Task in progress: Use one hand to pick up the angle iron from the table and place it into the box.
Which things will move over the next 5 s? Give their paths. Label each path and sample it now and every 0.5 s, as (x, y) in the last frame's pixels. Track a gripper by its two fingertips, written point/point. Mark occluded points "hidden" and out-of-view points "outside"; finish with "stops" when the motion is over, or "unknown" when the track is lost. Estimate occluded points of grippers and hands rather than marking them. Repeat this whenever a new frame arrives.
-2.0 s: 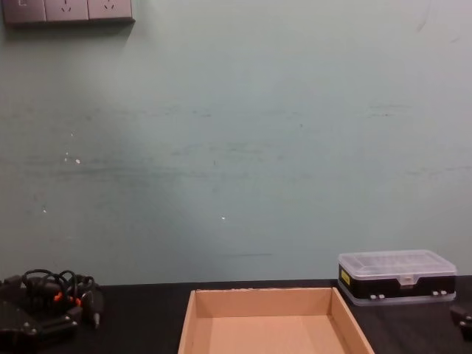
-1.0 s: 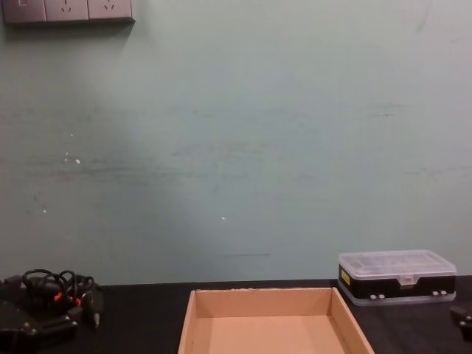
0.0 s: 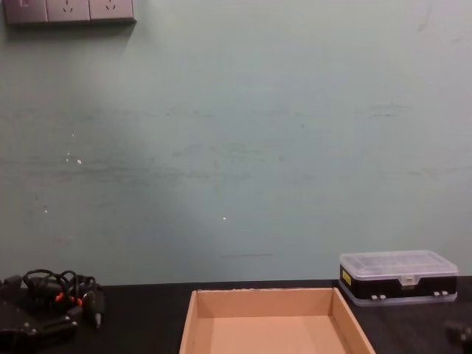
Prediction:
silver angle bracket: hidden hidden hidden hidden hidden hidden hidden (388, 328) (340, 264) (318, 294) (308, 314)
robot's right gripper: (452, 337)/outside outside outside outside outside outside outside (420, 298)/(422, 295) (351, 240)/(354, 239) (322, 272)/(325, 271) (314, 297)/(316, 296)

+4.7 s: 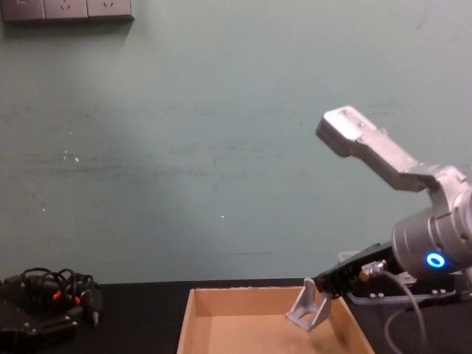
silver angle bracket: (310, 306) (307, 319) (305, 326) stops
robot's right gripper: (320, 286)/(322, 285) (313, 298)/(315, 297) (307, 302)/(319, 294) (296, 309)/(328, 287) (292, 312)/(333, 284) (304, 308)/(346, 280) (273, 351)/(313, 309) outside outside outside outside

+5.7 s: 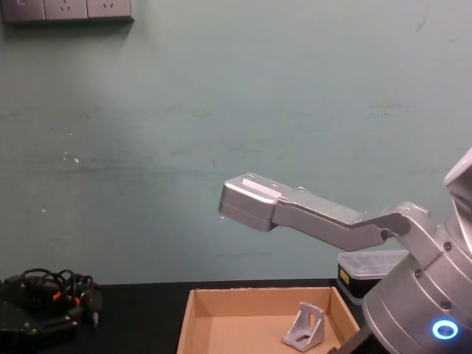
silver angle bracket: hidden hidden hidden (254, 323) (253, 319) (251, 316) (250, 320) (250, 327) (249, 333) stops
robot's right gripper: outside outside outside (266, 322)/(269, 318) (262, 294)/(265, 291) (258, 296)/(262, 294) (262, 305)/(266, 303) (256, 314)/(259, 311) (249, 318)/(264, 307) (238, 327)/(274, 300) (252, 316)/(296, 279)

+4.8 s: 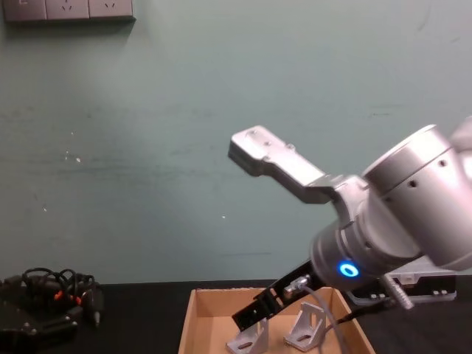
robot's right gripper: (240, 322)/(284, 287) (291, 322)/(333, 279) outside/(373, 327) outside outside outside outside outside outside outside outside

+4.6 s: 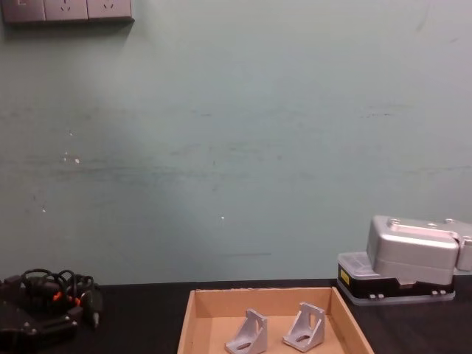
silver angle bracket: hidden hidden hidden hidden hidden hidden (355, 349) (322, 329) (300, 317) (293, 320) (287, 323)
robot's right gripper: outside outside outside outside outside outside (355, 348)/(360, 335) (319, 316)/(326, 305) (287, 305)/(295, 297) (286, 309)/(295, 301) (279, 313)/(287, 305)

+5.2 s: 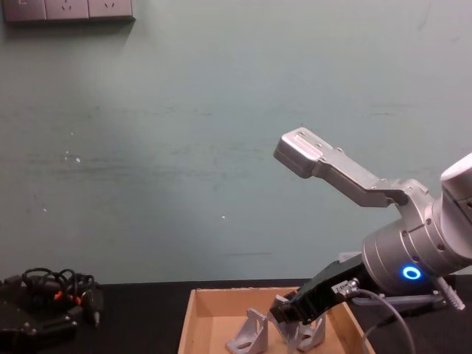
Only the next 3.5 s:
robot's right gripper: (278, 314)/(286, 305) (271, 321)/(291, 300) (264, 328)/(299, 293) (275, 311)/(314, 277) (295, 279)/(342, 248) (294, 280)/(340, 249) stops

